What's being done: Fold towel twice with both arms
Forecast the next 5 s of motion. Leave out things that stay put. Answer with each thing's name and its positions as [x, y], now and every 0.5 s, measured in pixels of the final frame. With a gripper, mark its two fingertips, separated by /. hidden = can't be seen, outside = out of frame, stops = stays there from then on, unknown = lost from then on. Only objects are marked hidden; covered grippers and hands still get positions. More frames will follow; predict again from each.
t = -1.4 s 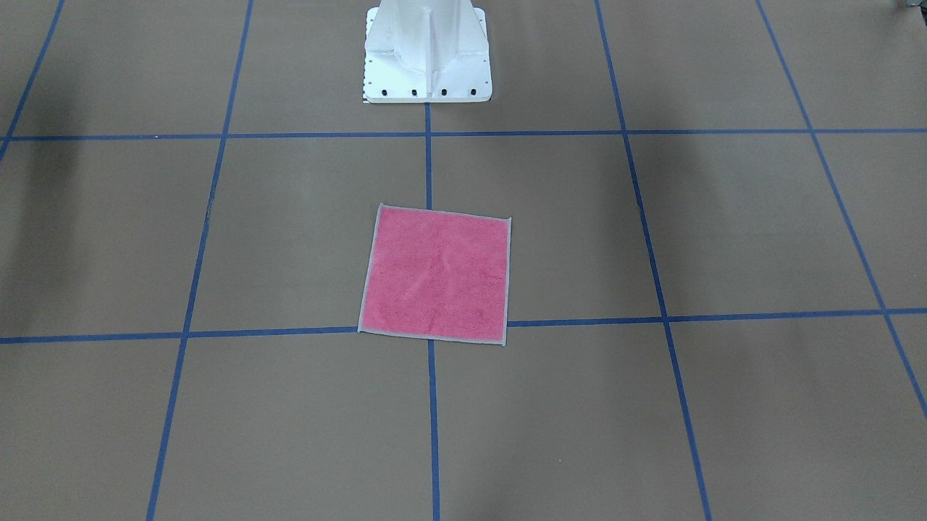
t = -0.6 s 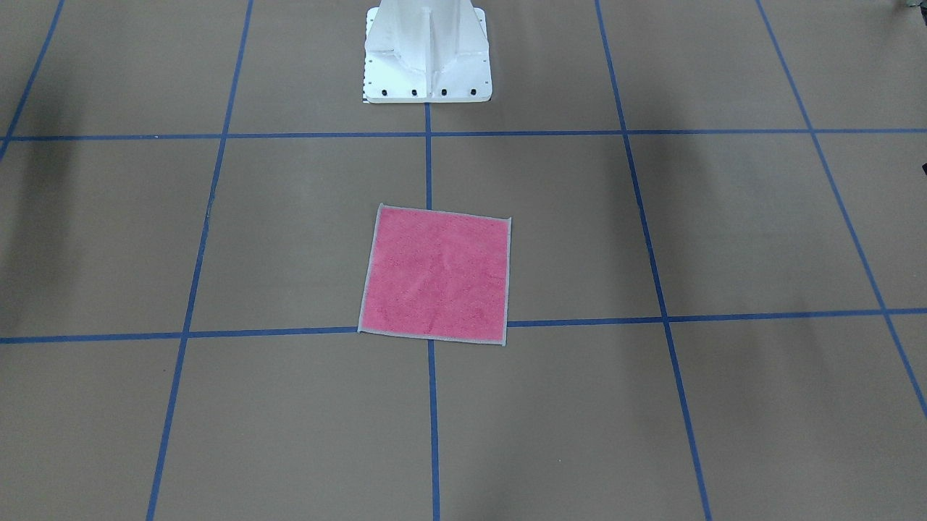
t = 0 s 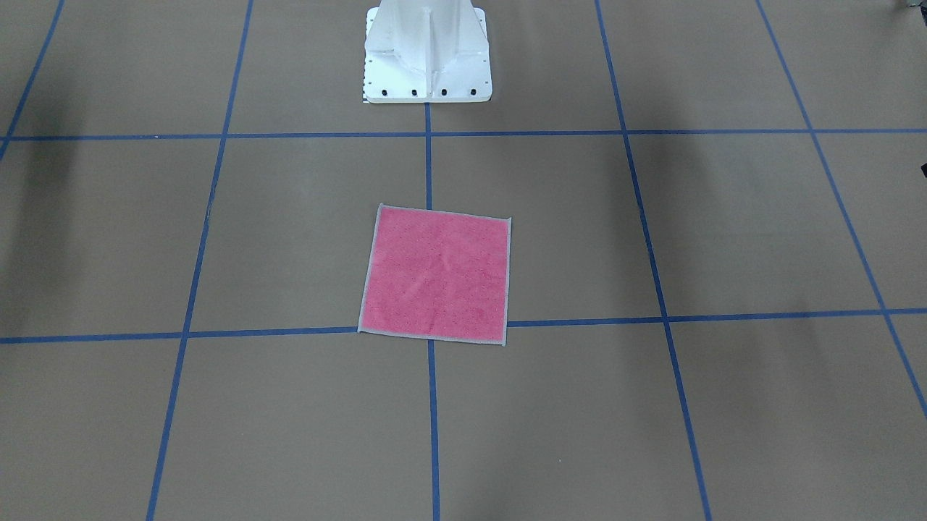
robot's left gripper: outside/[924, 174] outside/[924, 176] outside/[922, 178] outside/[900, 190] [919, 201]/[872, 199] [906, 205]/[859, 202] [898, 205]/[852, 203] stops
robot's right gripper: outside outside outside [65, 215]/[13, 225] [204, 223]/[161, 221] [334, 208]/[298, 195] [395, 202]/[365, 182] [394, 213]/[371, 194] [391, 217]/[371, 200] [390, 215]/[375, 203] [387, 212]/[379, 206]

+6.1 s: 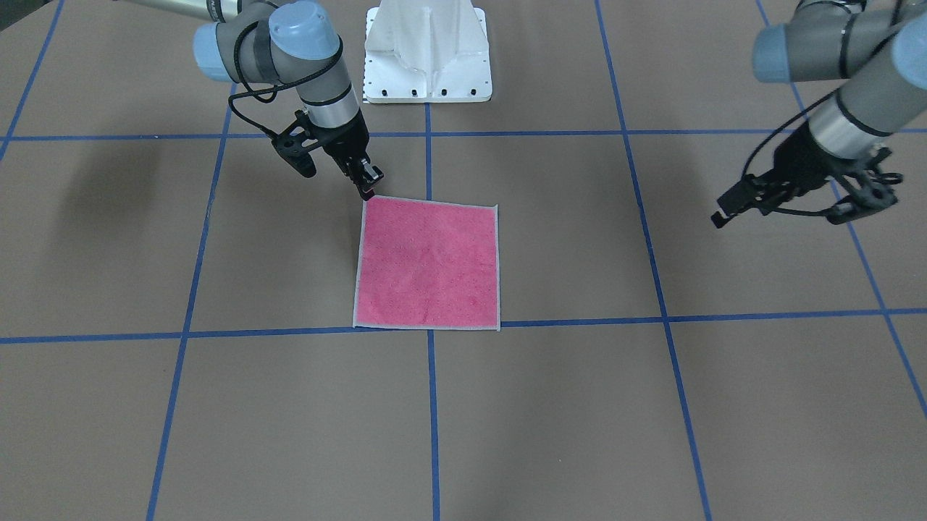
pink and gray towel: [427, 263] [421, 258] [419, 256] [419, 256] [419, 256] [419, 256] [419, 256] [419, 256] [419, 256] [418, 252] [418, 240]
robot's left gripper: [760, 214]/[718, 224] [606, 194]/[569, 211] [534, 182]/[499, 198] [508, 190]/[479, 205] [496, 197]/[474, 208] [492, 200]/[477, 208] [490, 200]/[476, 207] [484, 199]/[474, 204] [482, 199]/[475, 202] [477, 197]/[477, 197] [476, 184]/[475, 184]
robot's right gripper: [368, 198]/[368, 198] [357, 196]/[357, 196] [353, 196]/[353, 196] [355, 194]/[355, 194] [355, 192]/[355, 192] [355, 192]/[355, 192] [355, 192]/[355, 192] [355, 192]/[355, 192] [355, 192]/[355, 192] [355, 192]/[355, 192] [360, 178]/[360, 178]

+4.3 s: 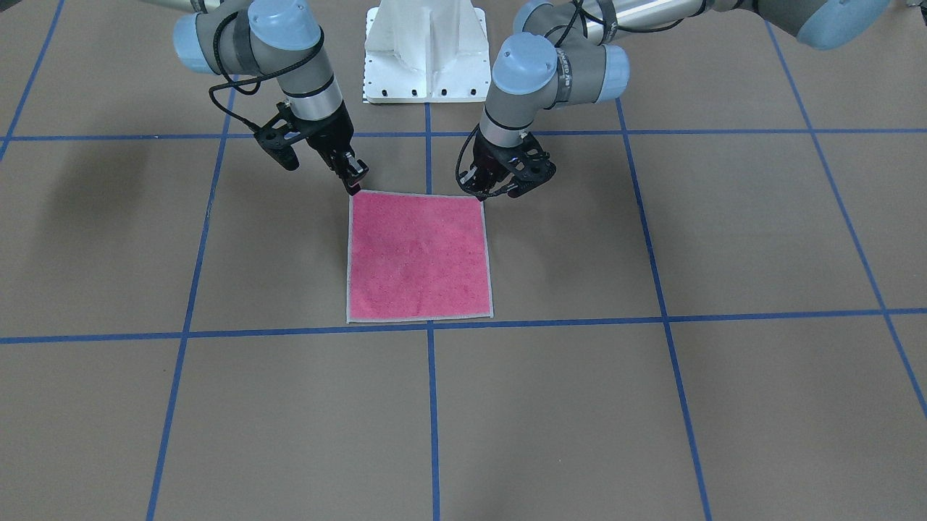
pink and gray towel: [419, 256] [418, 245] [417, 233] [417, 230] [416, 235] [416, 240] [416, 245] [416, 250] stops
robot's left gripper: [478, 199]/[478, 199] [476, 189]/[475, 189] [477, 175]/[477, 175] [475, 167]/[475, 167] [481, 186]/[481, 186] [474, 219]/[474, 219] [475, 239]/[475, 239] [482, 252]/[482, 252] [486, 256]/[485, 256] stops
robot's right gripper: [354, 193]/[354, 193] [358, 186]/[358, 186] [360, 169]/[360, 169] [363, 155]/[363, 155] [361, 170]/[361, 170] [358, 202]/[358, 202] [357, 228]/[357, 228] [354, 244]/[354, 244] [353, 247]/[353, 247] stops

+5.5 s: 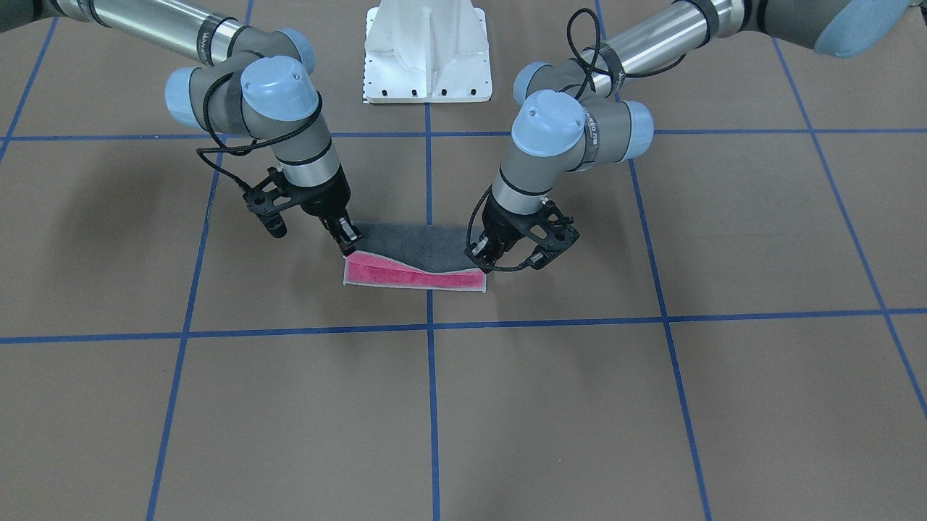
pink and gray towel: [416, 255] [417, 256] [417, 257] [417, 258] [417, 258] [417, 258] [417, 258] [417, 258] [417, 258] [413, 245] [407, 227]
robot's left gripper: [484, 271]/[483, 271] [486, 275]/[486, 275] [496, 273]/[483, 283] [505, 273]/[482, 289] [505, 272]/[481, 289] [506, 272]/[482, 289] [507, 272]/[483, 289] [508, 272]/[484, 289] [507, 272]/[484, 289] [503, 267]/[479, 284] [496, 254]/[471, 269]
robot's right gripper: [349, 253]/[349, 253] [353, 259]/[353, 258] [361, 276]/[345, 256] [368, 260]/[343, 229] [370, 242]/[352, 212] [370, 239]/[355, 212] [367, 237]/[357, 219] [366, 234]/[360, 223] [364, 229]/[363, 228] [360, 220]/[360, 220] [368, 181]/[368, 180]

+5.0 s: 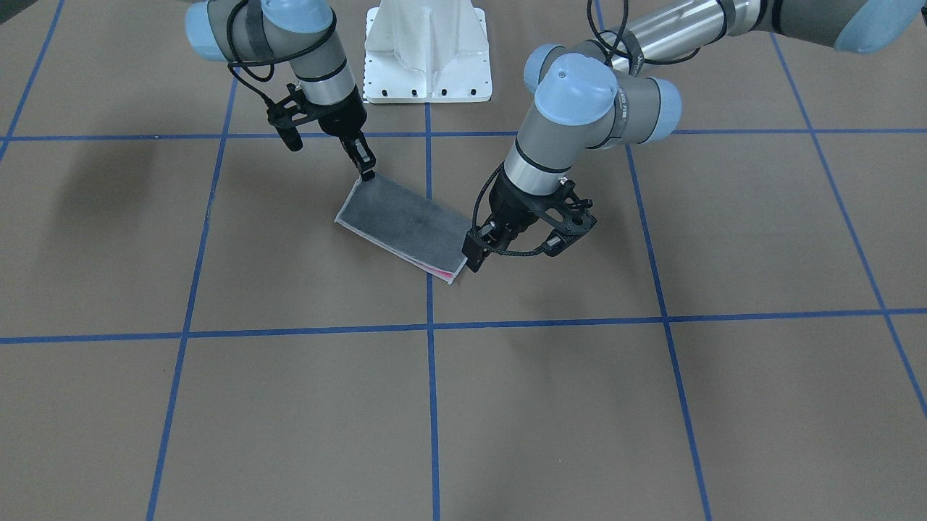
pink and gray towel: [407, 227] [409, 217] [411, 206] [413, 198] stops
robot's left gripper: [496, 254]/[472, 269] [486, 240]/[461, 254] [481, 231]/[456, 245] [478, 209]/[451, 220] [504, 188]/[479, 200] [499, 204]/[476, 217] [489, 204]/[469, 215] [486, 211]/[466, 221] [487, 221]/[467, 231] [483, 226]/[464, 236] [482, 227]/[464, 237]
robot's right gripper: [368, 181]/[368, 181] [385, 144]/[384, 143] [389, 156]/[371, 132] [369, 176]/[351, 146] [357, 190]/[334, 161] [331, 228]/[303, 199] [314, 241]/[286, 210] [304, 248]/[275, 217] stops

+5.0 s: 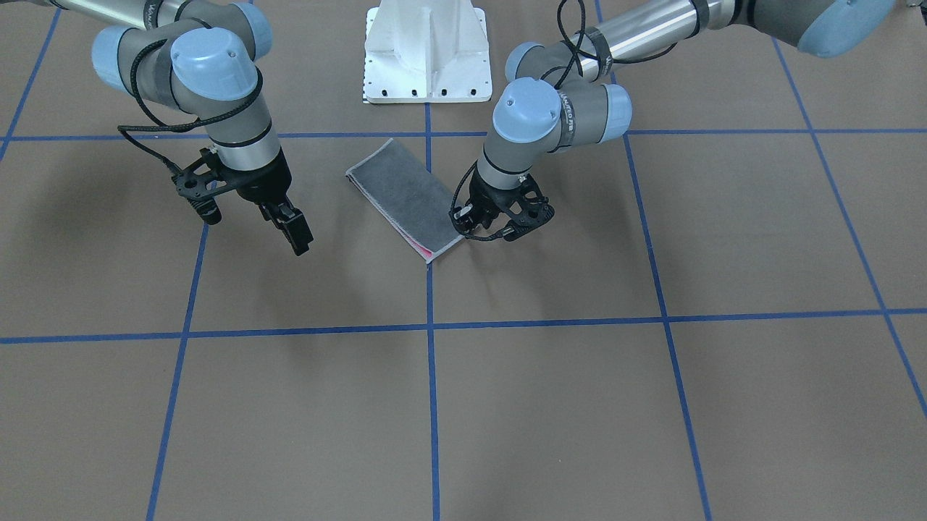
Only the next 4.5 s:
pink and gray towel: [413, 198] [413, 198] [413, 198] [413, 198] [413, 198] [413, 198] [413, 200] [414, 209] [415, 219] [416, 227]
robot's left gripper: [482, 227]/[464, 237] [479, 226]/[461, 235] [479, 225]/[461, 234] [479, 226]/[465, 233] [480, 225]/[465, 233] [478, 224]/[463, 231] [476, 224]/[465, 229] [467, 224]/[467, 224] [463, 239]/[463, 239] [442, 280]/[441, 280]

